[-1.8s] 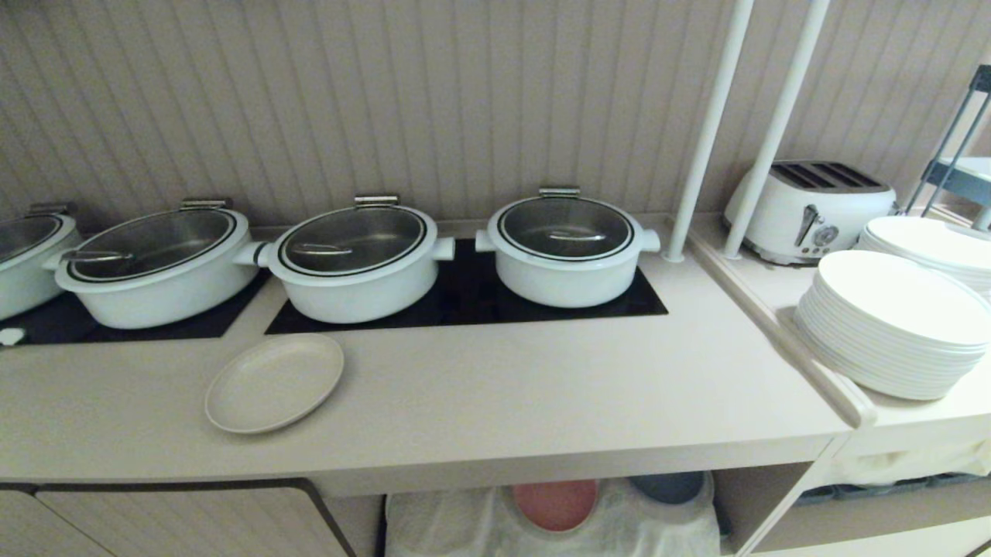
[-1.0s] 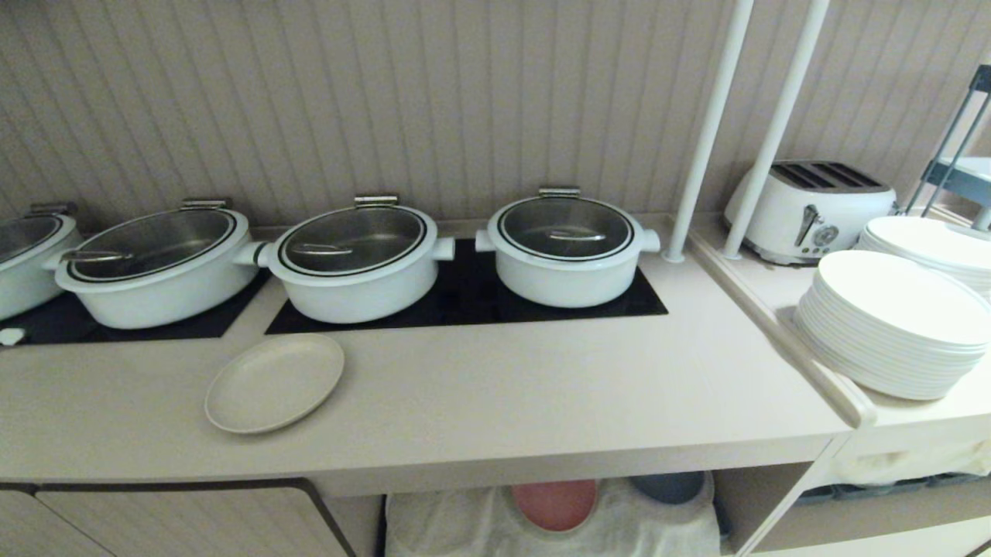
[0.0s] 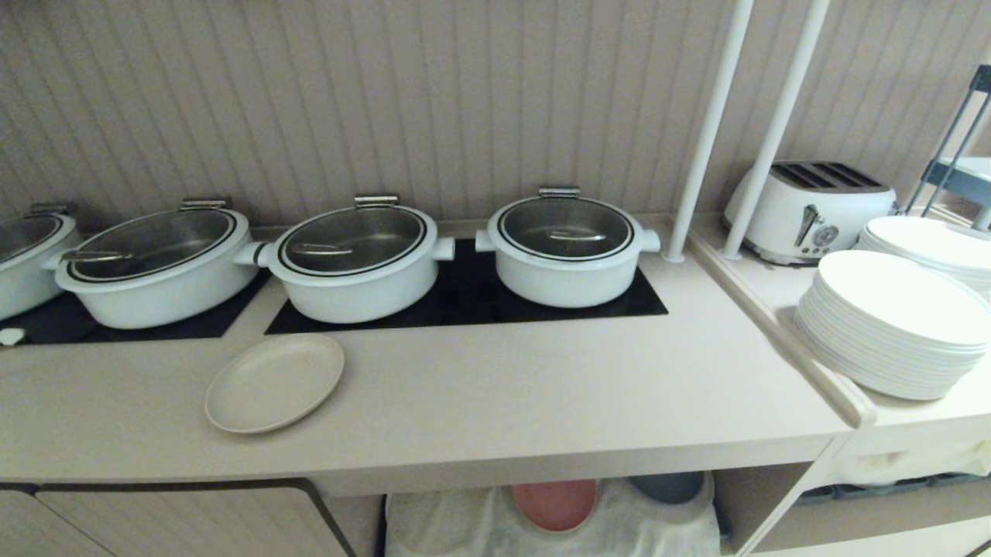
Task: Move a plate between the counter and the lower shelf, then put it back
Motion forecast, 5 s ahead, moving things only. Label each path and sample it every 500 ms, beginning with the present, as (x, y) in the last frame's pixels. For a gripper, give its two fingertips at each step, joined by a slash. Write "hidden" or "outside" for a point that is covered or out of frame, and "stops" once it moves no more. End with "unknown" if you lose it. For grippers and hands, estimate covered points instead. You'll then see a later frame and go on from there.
cream plate: (274, 384) (271, 387) (323, 388) (385, 390) (450, 391) (514, 393) (540, 392) (558, 392) stops

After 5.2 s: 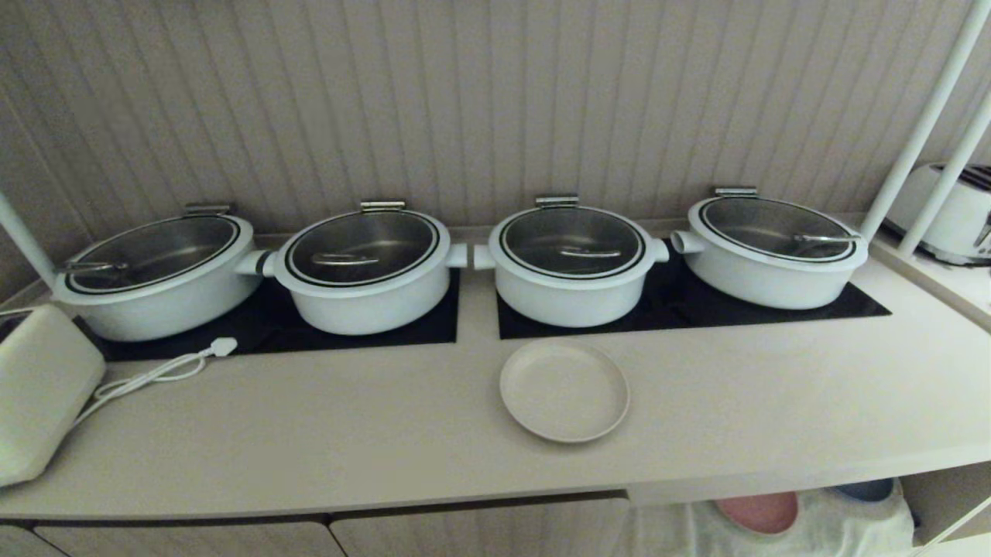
robot's right gripper: outside (921, 470)/(922, 468) (810, 471)/(812, 470) (707, 421)/(710, 421) (671, 400)/(673, 400) (646, 400)/(651, 400) (627, 407)/(669, 406) (620, 413)/(676, 411) (617, 421)/(679, 417) (606, 407)/(667, 403) (598, 404)/(659, 401)

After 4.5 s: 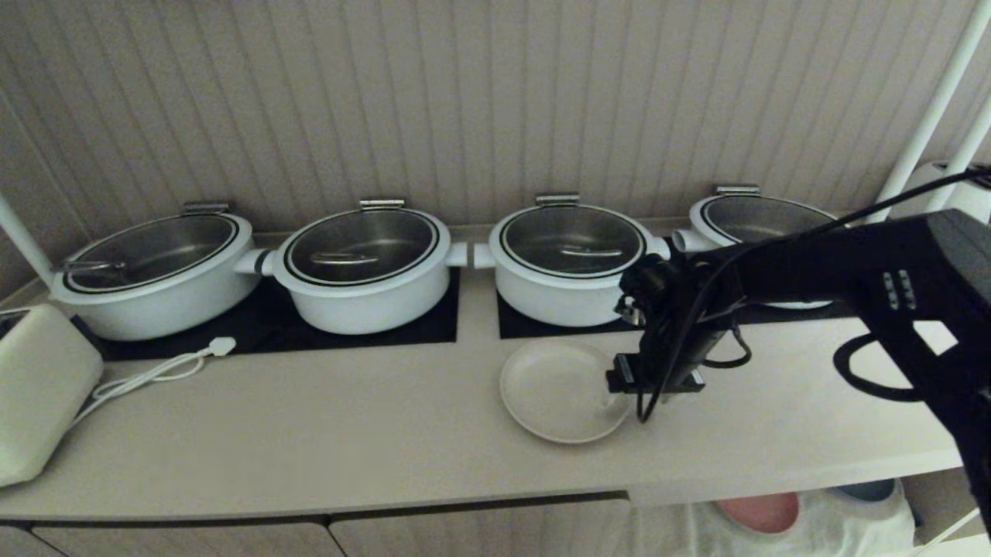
cream plate: (564, 391) (564, 391) (564, 391) (564, 392) (564, 401) (566, 401) (571, 403) (580, 410) (589, 405) (602, 414) (630, 441)
robot's right gripper: (605, 406)/(666, 403) (598, 403)/(658, 400) (593, 399)/(652, 396) (604, 398)/(641, 397) (623, 394)/(625, 394) (628, 391)/(630, 391) (631, 391)/(633, 391) (646, 406)/(648, 406) (655, 404)/(657, 404) (672, 414)/(675, 415) (697, 436)/(699, 437)

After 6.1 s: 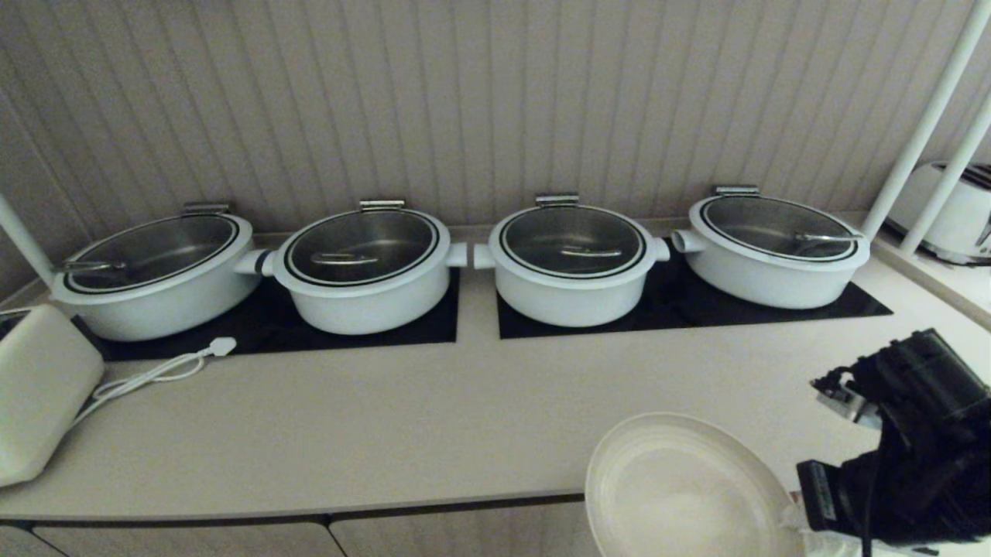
cream plate: (695, 507) (730, 545) (749, 555) stops
robot's right gripper: (788, 525)/(791, 526) outside outside outside outside stops

